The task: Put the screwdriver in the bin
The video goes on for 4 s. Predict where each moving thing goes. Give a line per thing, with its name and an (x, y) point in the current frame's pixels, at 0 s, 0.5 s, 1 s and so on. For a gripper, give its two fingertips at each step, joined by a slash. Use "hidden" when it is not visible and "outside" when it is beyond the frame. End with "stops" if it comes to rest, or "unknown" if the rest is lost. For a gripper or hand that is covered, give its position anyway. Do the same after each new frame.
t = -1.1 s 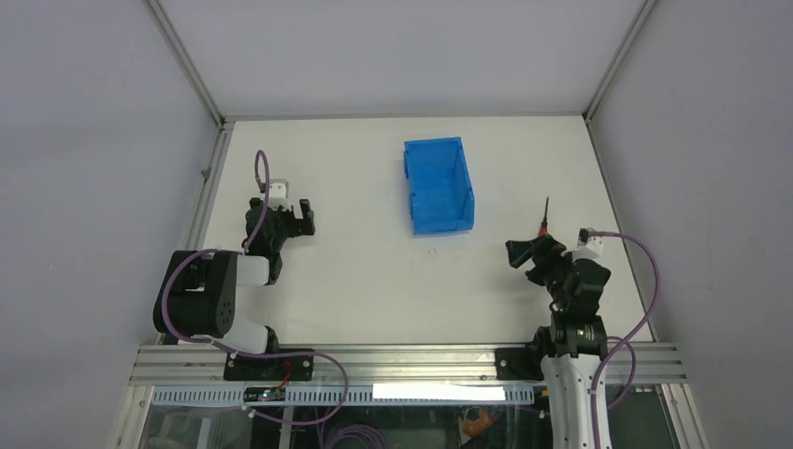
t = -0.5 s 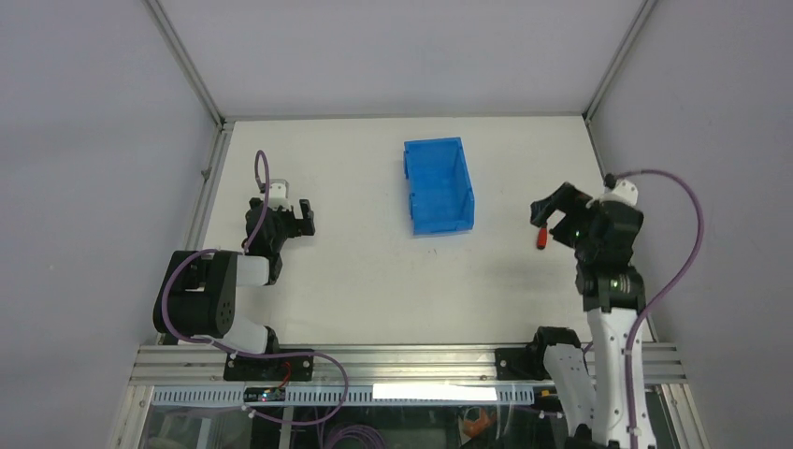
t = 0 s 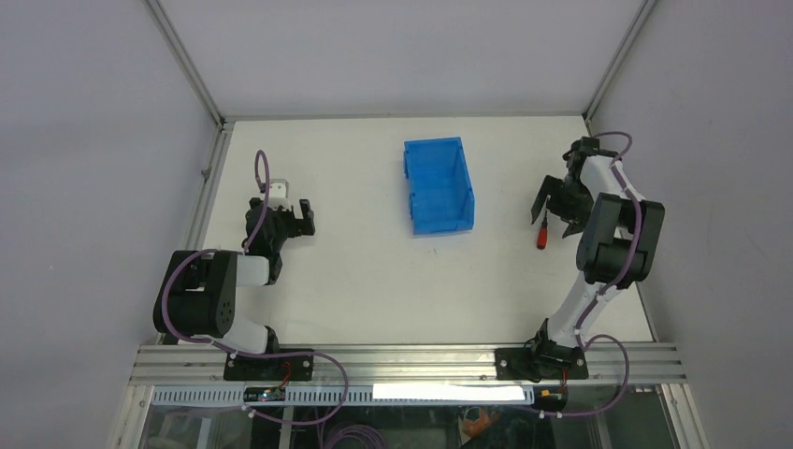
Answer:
red-handled screwdriver: (544, 224) (548, 220) (547, 183) (504, 173) (449, 179) (440, 193) stops
robot's right gripper: (534, 222)/(562, 234) (544, 237)/(546, 237) (549, 196)/(553, 197) (504, 185)/(510, 185) (442, 187)/(447, 187) (438, 207)/(447, 205) (430, 182)/(454, 178) (490, 191)/(529, 193) (497, 221)/(532, 227)

